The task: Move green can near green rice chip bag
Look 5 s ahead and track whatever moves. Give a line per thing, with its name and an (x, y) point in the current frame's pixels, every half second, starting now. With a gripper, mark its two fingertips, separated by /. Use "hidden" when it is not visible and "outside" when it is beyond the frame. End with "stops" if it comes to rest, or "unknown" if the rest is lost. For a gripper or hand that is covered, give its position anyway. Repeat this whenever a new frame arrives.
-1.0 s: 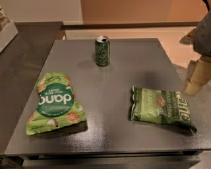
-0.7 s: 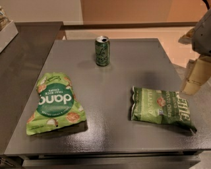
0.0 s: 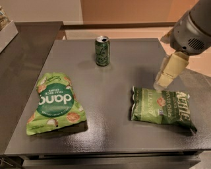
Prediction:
green soda can: (103, 51) (103, 51) (103, 51) (103, 51) (103, 51) (103, 51) (103, 51) (103, 51) (103, 50) (100, 51) (97, 55)
robot gripper: (158, 88)/(161, 40) (137, 81)/(147, 40) (122, 73)/(137, 39) (109, 66)/(125, 39) (99, 61)/(113, 39) (93, 57)/(103, 39) (93, 54)/(101, 40) (94, 51)/(99, 41) (94, 50)/(98, 41) (92, 51)/(96, 42) (90, 56)/(93, 46)

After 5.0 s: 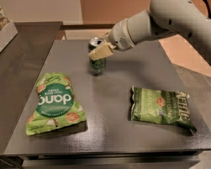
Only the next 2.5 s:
green soda can: (97, 55) (94, 62) (92, 69) (91, 74) (90, 79) (89, 82)
robot gripper: (90, 56)/(93, 46) (87, 64)/(90, 52) (85, 72)/(87, 59) (84, 77)/(86, 63) (83, 83)/(85, 68) (82, 86)/(84, 71)

